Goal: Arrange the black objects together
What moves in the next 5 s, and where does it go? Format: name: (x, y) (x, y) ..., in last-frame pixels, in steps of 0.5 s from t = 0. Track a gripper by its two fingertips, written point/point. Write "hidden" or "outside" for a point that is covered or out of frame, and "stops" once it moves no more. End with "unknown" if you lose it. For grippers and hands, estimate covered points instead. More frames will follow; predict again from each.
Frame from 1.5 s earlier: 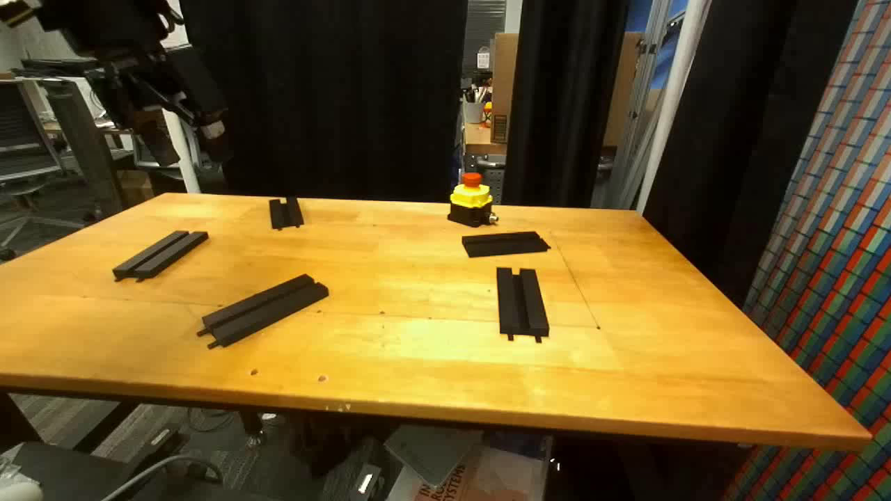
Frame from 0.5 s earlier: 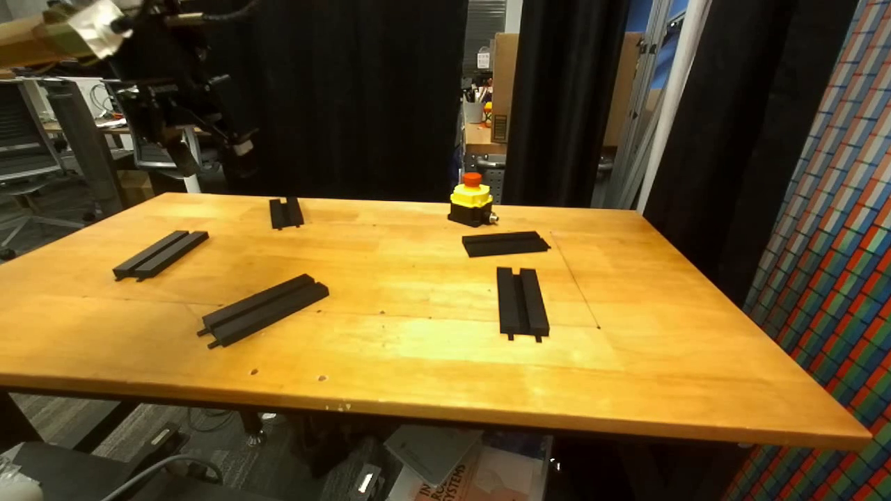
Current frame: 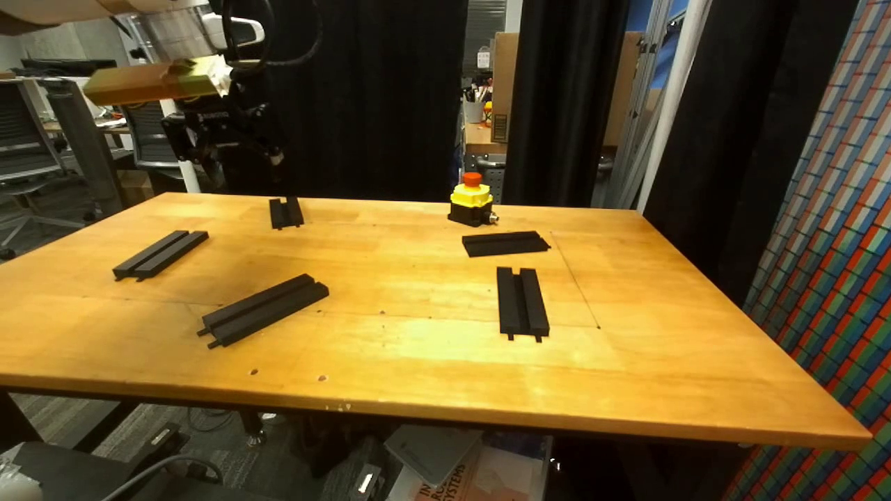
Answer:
black track piece: (285, 213) (285, 213) (285, 213) (285, 213) (285, 213) (285, 213) (288, 212) (276, 214) (233, 217) (181, 228) (160, 237)
gripper: (279, 178)/(223, 184) (287, 174)/(237, 181) (287, 185)/(240, 193) (300, 193)/(258, 202) (307, 206)/(266, 216) (310, 216)/(271, 224) (308, 216)/(278, 222) (294, 219)/(263, 223) (251, 223)/(215, 224) (192, 237)/(151, 234) (161, 251)/(120, 244)

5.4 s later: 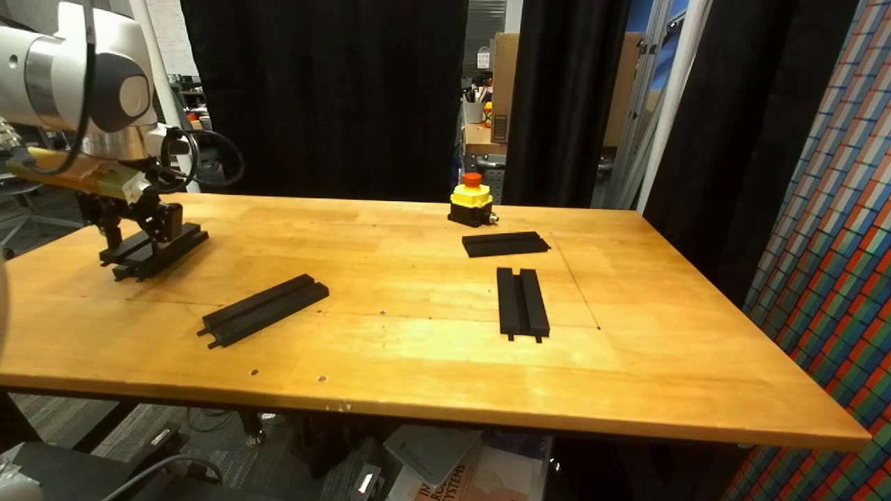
black track piece: (150, 244) (149, 244) (148, 244) (149, 243) (159, 241) (170, 236) stops
black track piece: (161, 255) (162, 254) (162, 253) (164, 251) (171, 248) stops
gripper: (160, 257)/(120, 250) (158, 260)/(120, 254) (160, 258)/(122, 254) (156, 257)/(118, 256) (167, 252)/(131, 253) (179, 246)/(144, 247) (180, 243)/(146, 244) (185, 244)/(152, 245) (190, 240)/(144, 242) (192, 247)/(147, 248) (195, 253)/(153, 253)

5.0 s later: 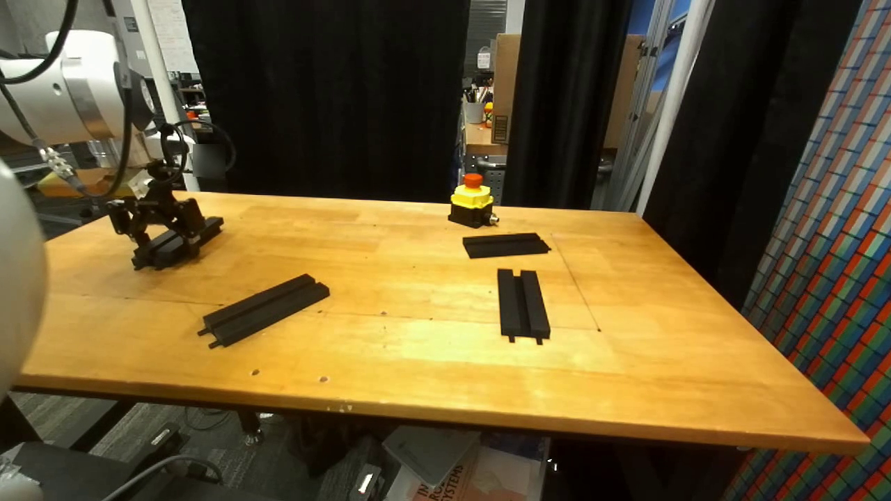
black track piece: (177, 238) (219, 235) (260, 232) (303, 229) (318, 233) (333, 237) stops
black track piece: (177, 245) (219, 242) (260, 239) (303, 235) (318, 239) (333, 242) stops
gripper: (195, 253)/(153, 253) (199, 251)/(166, 250) (249, 247)/(217, 245) (319, 244)/(286, 242) (350, 249)/(316, 247) (349, 255)/(315, 252) (352, 254)/(309, 251) (351, 251)/(306, 245) (335, 278)/(298, 266) (306, 303)/(273, 287) (290, 306)/(260, 287)

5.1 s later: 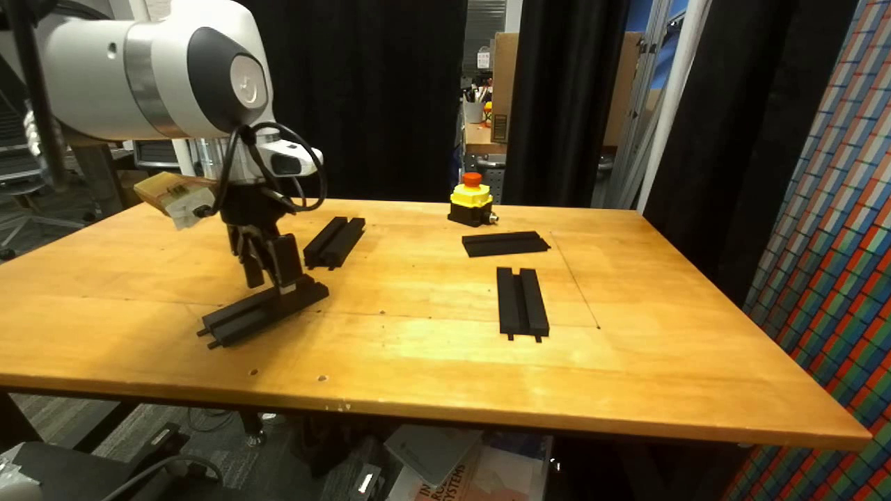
black track piece: (265, 309) (265, 309) (265, 308) (265, 306) (268, 305) (288, 292) (296, 256) (305, 225) (319, 220) (331, 224) (334, 227)
gripper: (289, 306)/(259, 287) (283, 309)/(251, 287) (281, 315)/(247, 292) (283, 321)/(248, 298) (283, 315)/(257, 298) (315, 302)/(287, 290) (317, 257)/(286, 252) (328, 221)/(291, 223) (342, 217)/(306, 221) (356, 221)/(321, 224) (358, 224)/(324, 225)

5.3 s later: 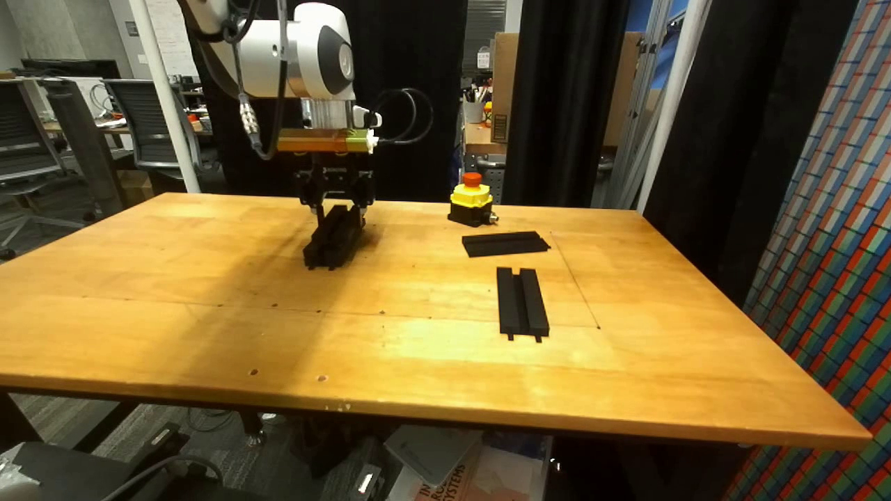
gripper: (360, 227)/(326, 227) (360, 229)/(327, 228) (356, 232)/(323, 230) (355, 232)/(321, 230) (354, 233)/(320, 231) (353, 234)/(316, 231) (357, 232)/(312, 228) (376, 202)/(328, 198) (432, 191)/(388, 179) (466, 210)/(432, 192) (488, 233)/(469, 210)

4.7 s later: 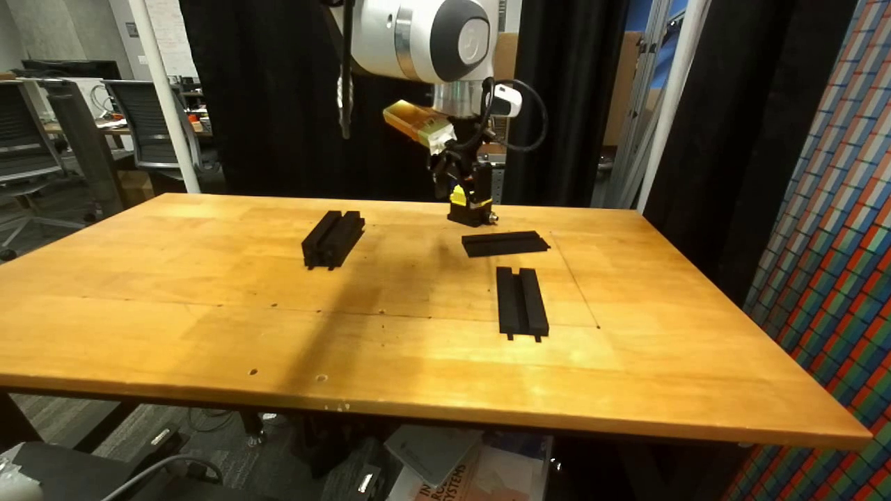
black track piece: (505, 244) (505, 244) (505, 244) (505, 244) (505, 242) (503, 241) (462, 219) (401, 209) (334, 210) (292, 212) (301, 214)
gripper: (472, 219)/(444, 199) (495, 239)/(479, 216) (505, 250)/(490, 228) (508, 256)/(493, 236) (510, 253)/(498, 238) (513, 251)/(498, 239) (484, 225)/(464, 217) (403, 204)/(376, 198) (333, 207)/(299, 203) (315, 216)/(276, 215) (322, 217)/(285, 217)

